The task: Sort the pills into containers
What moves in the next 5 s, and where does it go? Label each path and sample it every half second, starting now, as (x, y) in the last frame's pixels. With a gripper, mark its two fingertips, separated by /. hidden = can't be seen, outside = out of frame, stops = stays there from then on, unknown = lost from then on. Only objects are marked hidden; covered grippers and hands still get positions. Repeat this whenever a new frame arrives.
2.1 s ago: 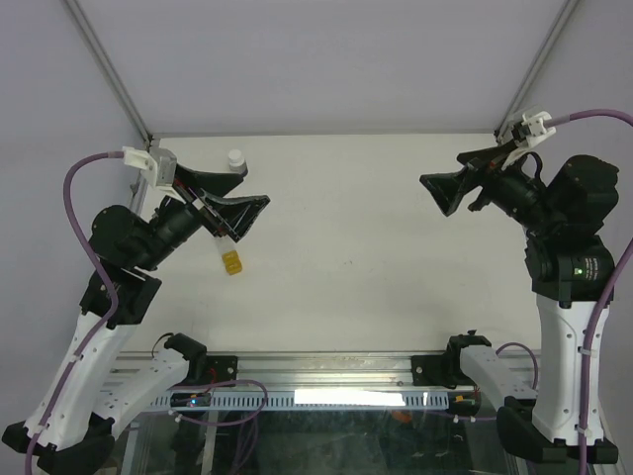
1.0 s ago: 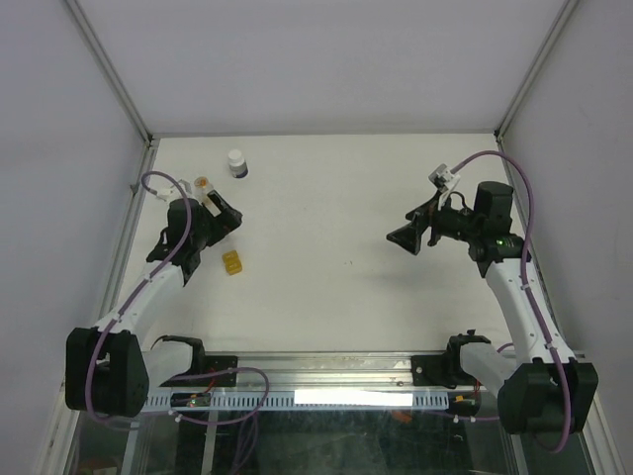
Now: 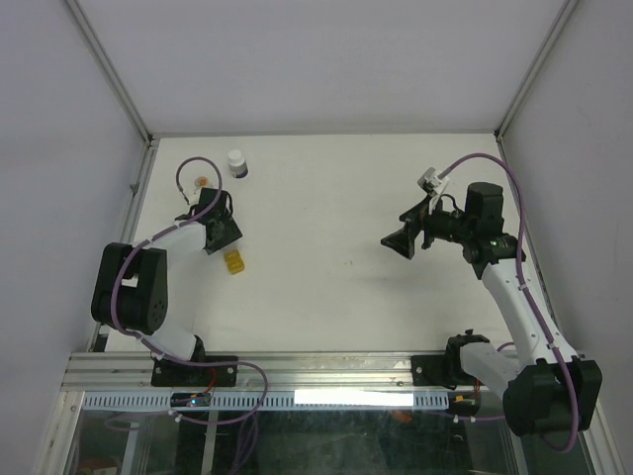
multicolored pill organizer: (222, 231) (270, 239) (349, 266) (371, 284) (371, 284) (371, 284) (371, 284) (371, 284) (372, 284) (374, 284) (380, 284)
robot's left gripper: (221, 246)/(236, 238) (265, 249)/(278, 248) (344, 269)/(353, 277) (363, 279)/(370, 297) (355, 267)/(367, 296) (322, 278)/(336, 312) (331, 282)/(341, 316) (335, 282)/(343, 308) (337, 285)/(344, 304) (343, 287)/(348, 300) (350, 284)/(354, 298)
robot's right gripper: (381, 240)/(398, 217) (382, 240)/(399, 218) (394, 234)/(414, 214) (410, 227)/(433, 209) (410, 230)/(433, 211) (401, 262)/(409, 229) (381, 295)/(374, 262) (378, 299)/(370, 267) (371, 298)/(363, 268) (369, 300)/(362, 272) (369, 300)/(363, 274)

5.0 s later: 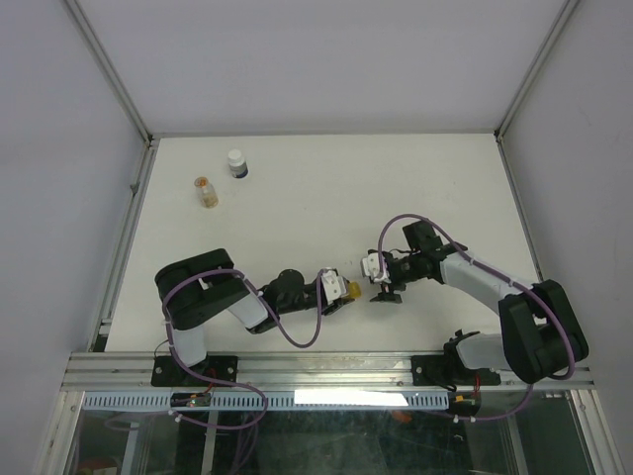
robot's left gripper: (350, 284)/(354, 298) (352, 286)/(356, 300) (353, 285)/(357, 299) (353, 288)/(356, 302) (353, 289)/(355, 303) (352, 291)/(354, 305) (352, 291)/(354, 305) (348, 278)/(354, 306) (338, 238)/(353, 269) (252, 151)/(280, 151) (219, 157)/(249, 152)
robot's right gripper: (369, 300)/(363, 273) (368, 301)/(362, 281) (367, 297)/(363, 283) (368, 300)/(364, 287) (367, 297)/(364, 281) (364, 281)/(364, 269) (363, 277)/(365, 269) (369, 261)/(373, 246) (375, 245)/(380, 227) (381, 249)/(388, 232) (381, 247)/(388, 228)

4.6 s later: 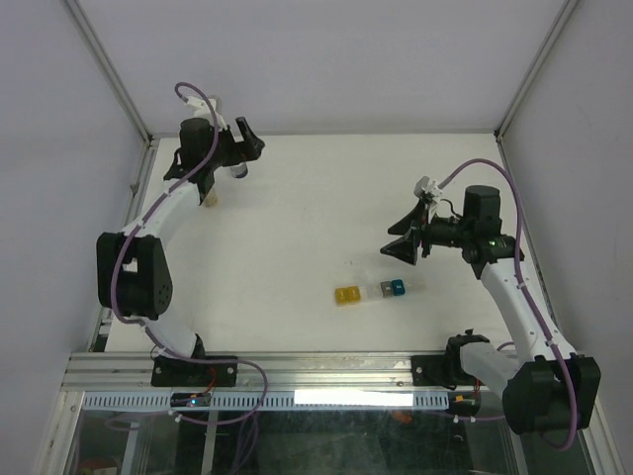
white pill bottle with blue label: (237, 164) (238, 164) (238, 164) (253, 175) (317, 219) (360, 242) (367, 246) (374, 250) (380, 255) (382, 261) (381, 266)
robot's left gripper: (236, 149)/(264, 143) (221, 161)/(250, 158) (229, 160)/(250, 159) (249, 170)/(263, 169) (322, 212)/(335, 214) (353, 233)/(365, 234) (367, 240)/(380, 241) (372, 240)/(385, 240) (355, 234)/(379, 244) (336, 240)/(353, 276) (341, 246)/(352, 288)
robot's right gripper: (381, 249)/(387, 231) (381, 246)/(388, 228) (382, 245)/(389, 227) (382, 246)/(388, 228) (381, 262)/(385, 231) (379, 269)/(381, 235) (373, 266)/(377, 236) (369, 259)/(372, 240) (371, 266)/(373, 246) (374, 274)/(373, 254) (375, 280)/(373, 260)

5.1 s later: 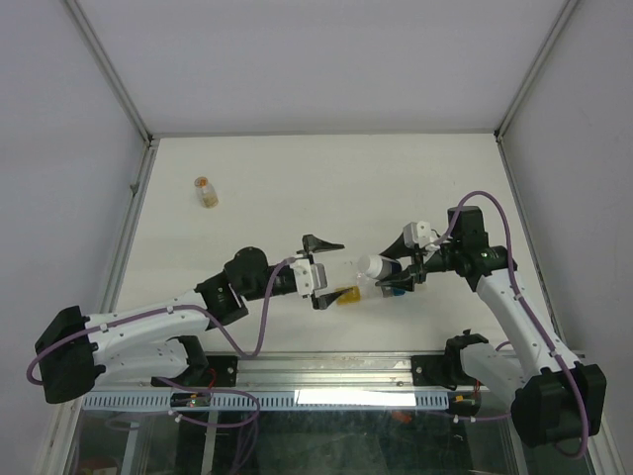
robot's left gripper: (345, 248)/(353, 287) (362, 253)/(364, 278) (366, 252)/(369, 276) (370, 257)/(372, 274) (364, 252)/(371, 263) (357, 245)/(378, 260) (351, 249)/(362, 286) (361, 244)/(364, 273) (366, 248)/(368, 271) stops

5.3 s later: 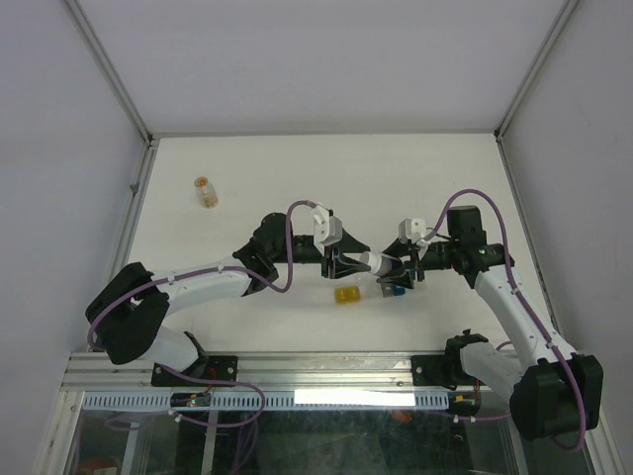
robot's left gripper: (370, 253)/(371, 266) (367, 251)/(373, 257) (357, 229)/(376, 245) (351, 239)/(356, 283) (361, 238)/(360, 275) (368, 239)/(367, 268) (370, 244)/(370, 266) (371, 250)/(370, 265) (371, 248)/(375, 258) (368, 235)/(379, 256) (357, 238)/(358, 282)

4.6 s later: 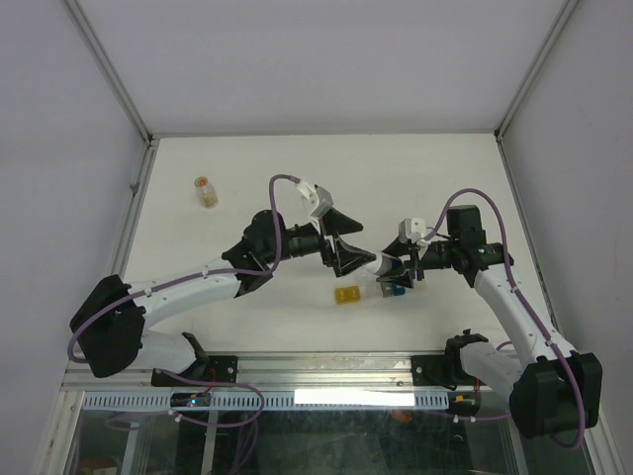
white pill bottle with blue label: (381, 264) (381, 264) (381, 264) (381, 264) (381, 264) (382, 263) (383, 257) (386, 239) (390, 221) (399, 194) (400, 215)
robot's left gripper: (363, 227)/(376, 256) (362, 240)/(361, 283) (370, 244)/(369, 276) (372, 243)/(371, 271) (372, 251)/(371, 266) (369, 251)/(373, 262) (365, 249)/(373, 253) (353, 229)/(362, 229) (318, 237)/(328, 237) (283, 250)/(295, 250) (276, 259)/(293, 261)
robot's right gripper: (376, 277)/(375, 258) (376, 278)/(375, 258) (376, 278)/(375, 258) (376, 278)/(375, 258) (376, 278)/(375, 258) (375, 278)/(374, 258) (375, 274)/(375, 255) (376, 276)/(375, 256) (396, 234)/(400, 215) (404, 190)/(410, 172) (389, 227)/(392, 210)

